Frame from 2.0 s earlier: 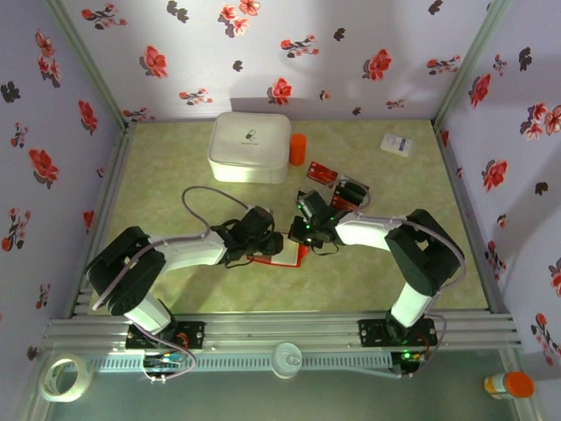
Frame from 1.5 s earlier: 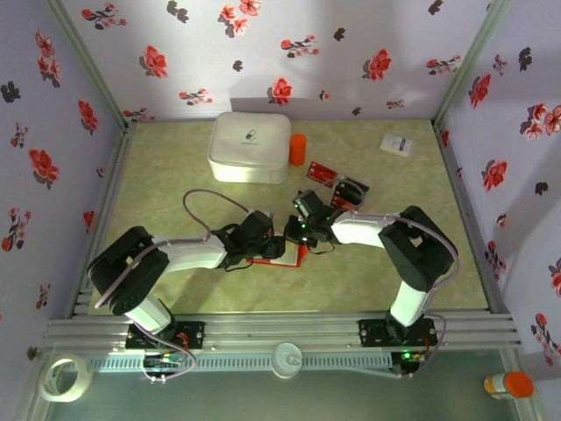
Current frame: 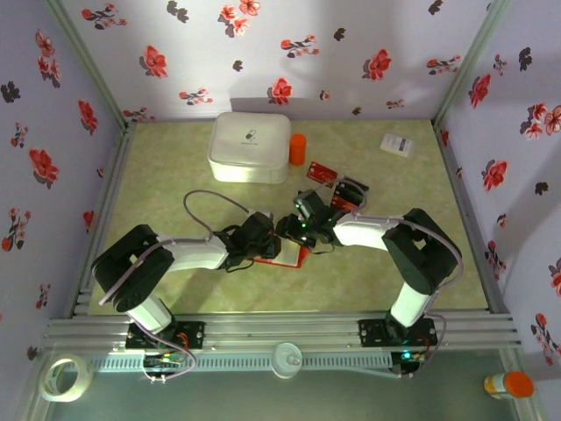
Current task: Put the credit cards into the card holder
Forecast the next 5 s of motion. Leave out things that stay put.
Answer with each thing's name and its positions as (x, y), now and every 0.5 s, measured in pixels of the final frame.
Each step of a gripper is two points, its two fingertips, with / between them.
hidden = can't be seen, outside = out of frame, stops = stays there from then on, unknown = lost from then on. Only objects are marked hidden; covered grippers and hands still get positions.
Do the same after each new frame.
robot's left gripper: (270, 245)/(278, 245) (270, 245)/(279, 245) (269, 245)/(280, 246) (258, 241)/(278, 242) (253, 237)/(272, 237) (259, 245)/(277, 245) (259, 247)/(279, 247) (261, 247)/(276, 247) stops
robot's right gripper: (279, 232)/(290, 238) (277, 232)/(285, 236) (275, 231)/(282, 235) (274, 229)/(280, 234) (274, 226)/(281, 230) (289, 231)/(290, 232) (288, 236)/(288, 236) (282, 237)/(283, 237) (278, 232)/(286, 236) (279, 232)/(292, 238) (274, 232)/(285, 237)

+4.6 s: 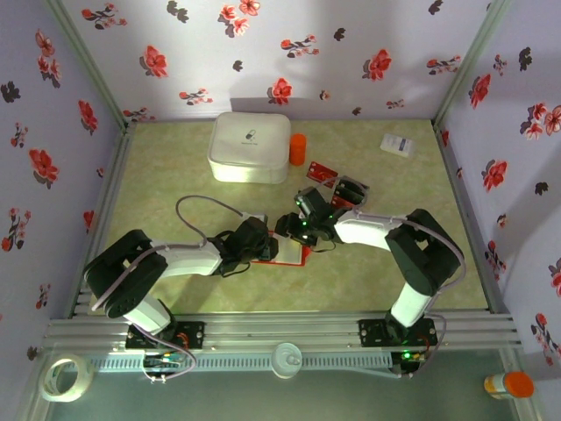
robot's left gripper: (265, 246)/(275, 246) (264, 246)/(277, 246) (247, 234)/(267, 233) (228, 234)/(248, 230) (226, 238)/(247, 234) (226, 241)/(248, 237) (226, 245)/(250, 241) (231, 250)/(257, 248) stops
robot's right gripper: (278, 231)/(291, 237) (272, 231)/(283, 236) (259, 224)/(271, 231) (249, 230)/(262, 237) (248, 228)/(260, 235) (259, 232)/(263, 235) (262, 237)/(262, 238) (261, 238)/(262, 239) (261, 238)/(262, 239) (273, 210)/(280, 214) (310, 197)/(323, 195)

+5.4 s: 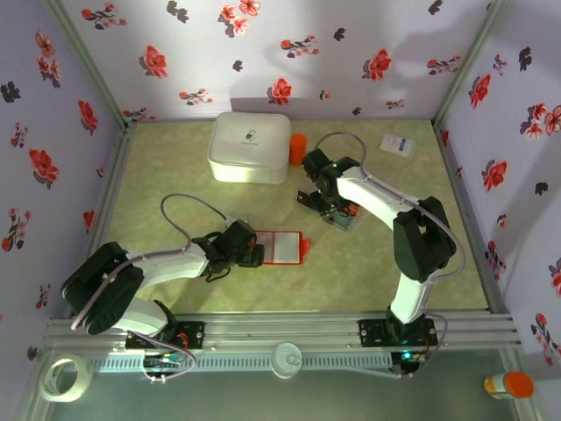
glossy black credit card: (338, 218) (338, 218) (338, 218) (338, 218) (338, 218) (338, 218) (338, 218) (333, 216) (323, 209) (313, 203) (302, 211)
robot's right gripper: (327, 209)/(338, 205) (333, 214)/(342, 211) (337, 214)/(342, 212) (336, 215)/(345, 210) (335, 215)/(343, 212) (337, 215)/(341, 212) (335, 216)/(340, 212) (337, 216)/(341, 213) (335, 215)/(335, 214) (320, 204)/(320, 204) (303, 221)/(303, 221)

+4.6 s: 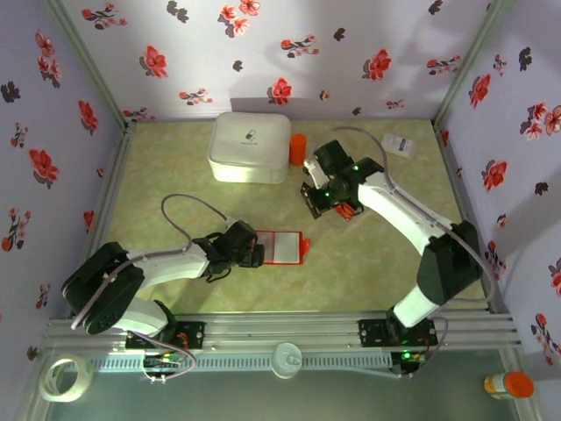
glossy black credit card: (311, 202) (300, 214) (288, 226) (280, 235) (281, 238) (279, 241) (278, 244) (277, 246) (276, 248) (273, 248) (270, 248)
robot's right gripper: (315, 204)/(316, 204) (298, 227)/(299, 227) (289, 235)/(290, 235) (286, 237)/(286, 237) (288, 241)/(288, 241) (285, 243)/(286, 243) (283, 246)/(283, 246) (284, 250)/(284, 250) (282, 251)/(283, 251) (274, 248)/(279, 250) (286, 247)/(288, 247)

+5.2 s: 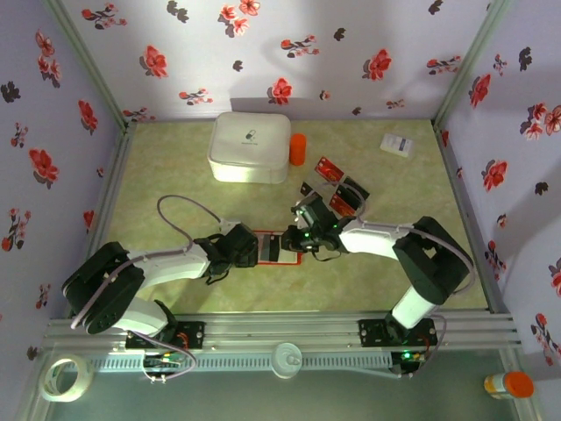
glossy black credit card: (270, 248) (266, 247) (262, 248) stops
robot's left gripper: (222, 252)/(250, 252) (222, 252)/(250, 252) (222, 252)/(250, 252) (215, 257)/(244, 257) (214, 257)/(243, 257) (214, 257)/(243, 257) (214, 257)/(243, 257) (213, 244)/(243, 242) (234, 243)/(263, 242) (244, 249)/(272, 249) (245, 249)/(273, 250)
robot's right gripper: (282, 245)/(284, 245) (276, 246)/(277, 246) (272, 245)/(272, 245) (274, 243)/(274, 243) (270, 245)/(270, 245) (267, 248)/(267, 248) (266, 248)/(266, 248) (277, 225)/(278, 225) (288, 232)/(288, 232) (288, 238)/(288, 238) (283, 240)/(283, 240)

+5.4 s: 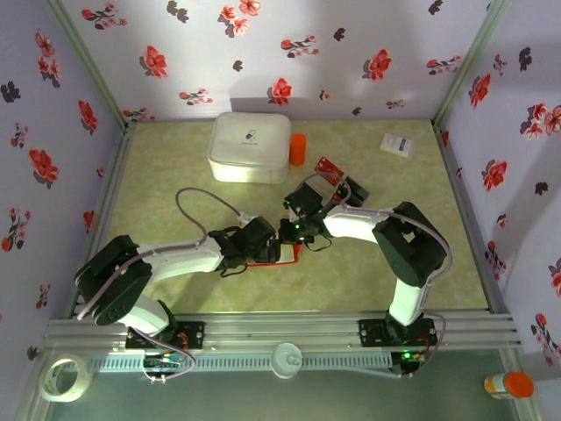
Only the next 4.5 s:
robot's left gripper: (246, 248)/(274, 249) (246, 252)/(272, 252) (246, 252)/(271, 252) (246, 252)/(270, 252) (246, 252)/(270, 252) (244, 249)/(270, 249) (221, 239)/(249, 235) (210, 240)/(237, 233) (208, 243)/(235, 237) (210, 245)/(238, 238)
robot's right gripper: (281, 240)/(282, 240) (281, 240)/(281, 240) (276, 235)/(286, 236) (275, 236)/(285, 238) (269, 234)/(279, 236) (266, 233)/(274, 236) (258, 235)/(269, 240) (245, 239)/(257, 243) (244, 238)/(256, 243) (250, 230)/(261, 235)

